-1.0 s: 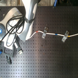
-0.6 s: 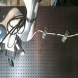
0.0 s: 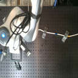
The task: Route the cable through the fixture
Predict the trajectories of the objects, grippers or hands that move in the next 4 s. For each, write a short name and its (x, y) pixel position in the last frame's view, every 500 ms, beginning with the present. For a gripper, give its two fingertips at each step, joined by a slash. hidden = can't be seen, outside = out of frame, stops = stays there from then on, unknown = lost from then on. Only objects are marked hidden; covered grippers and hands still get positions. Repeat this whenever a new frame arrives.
robot's right gripper: (22, 38)/(22, 37) (23, 37)/(23, 36) (24, 35)/(24, 34) (23, 34)/(23, 33) (22, 33)/(22, 32) (22, 33)/(22, 32) (20, 32)/(21, 31) (21, 32)/(22, 31) (21, 31)/(22, 31)

